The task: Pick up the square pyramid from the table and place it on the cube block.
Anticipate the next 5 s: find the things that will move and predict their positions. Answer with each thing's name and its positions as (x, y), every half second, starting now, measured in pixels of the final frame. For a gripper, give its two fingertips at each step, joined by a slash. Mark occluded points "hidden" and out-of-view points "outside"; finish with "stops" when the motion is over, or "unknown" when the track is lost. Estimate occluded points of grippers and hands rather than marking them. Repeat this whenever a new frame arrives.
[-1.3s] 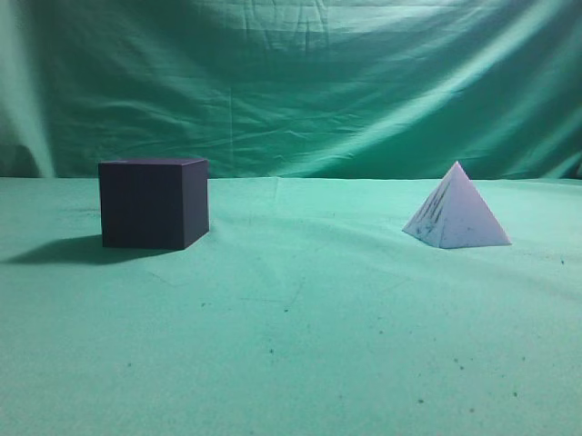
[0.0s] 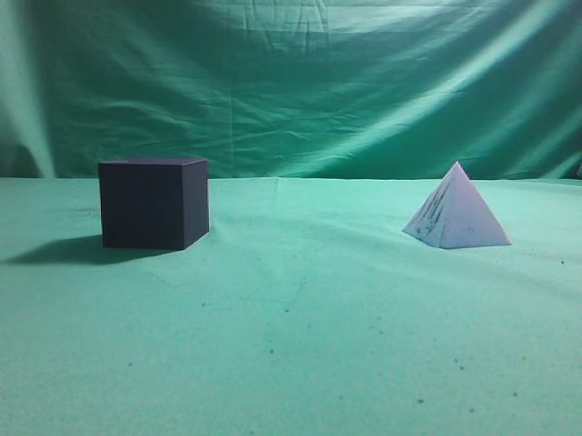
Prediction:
white square pyramid: (457, 214) (457, 214) (457, 214) (457, 214) (457, 214) (457, 214) (457, 214) (460, 213) (441, 122) (280, 54) (158, 99)
black two-finger gripper: outside outside outside (436, 84)/(521, 96) (410, 185)/(512, 185) (420, 208)/(502, 201) (430, 230)/(491, 218) (434, 230)/(492, 218) (417, 136)/(473, 124) (254, 66)/(314, 56) (130, 114)/(190, 103)

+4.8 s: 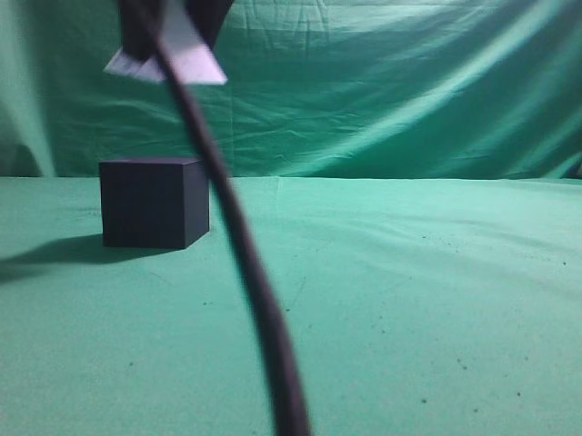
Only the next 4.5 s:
white square pyramid: (167, 48) (158, 113) (162, 124) (166, 133) stops
black two-finger gripper: (138, 60)/(204, 51) (131, 129)/(190, 117) (126, 123)/(196, 111) (102, 85)/(207, 78) outside outside outside outside outside outside

